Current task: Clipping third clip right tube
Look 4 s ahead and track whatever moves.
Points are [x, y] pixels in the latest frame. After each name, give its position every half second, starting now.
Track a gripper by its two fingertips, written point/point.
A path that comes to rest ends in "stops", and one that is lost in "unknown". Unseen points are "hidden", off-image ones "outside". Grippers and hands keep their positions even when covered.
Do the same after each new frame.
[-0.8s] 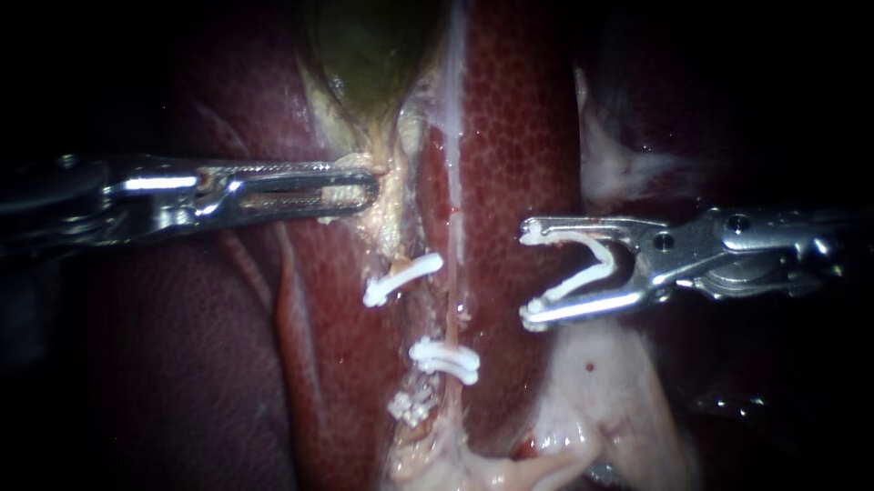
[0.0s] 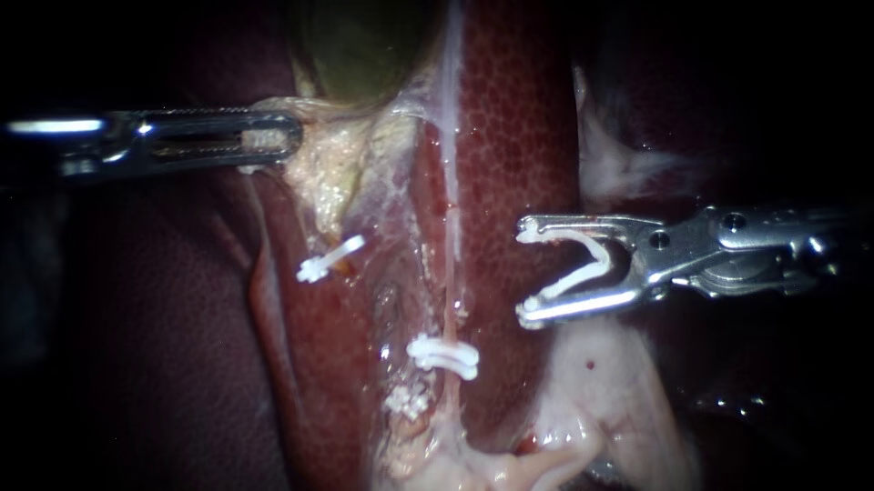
white surgical clip: [568, 267] [554, 280] [505, 300] [468, 314] [442, 319] [433, 317] [436, 315] stops
right gripper: [518, 224]/[519, 321] [507, 236]/[507, 331] [468, 265]/[459, 344] [434, 286]/[427, 355] [406, 292]/[400, 356] [396, 295]/[390, 348] [397, 303]/[394, 336] [395, 309]/[394, 326] [397, 304]/[397, 323]

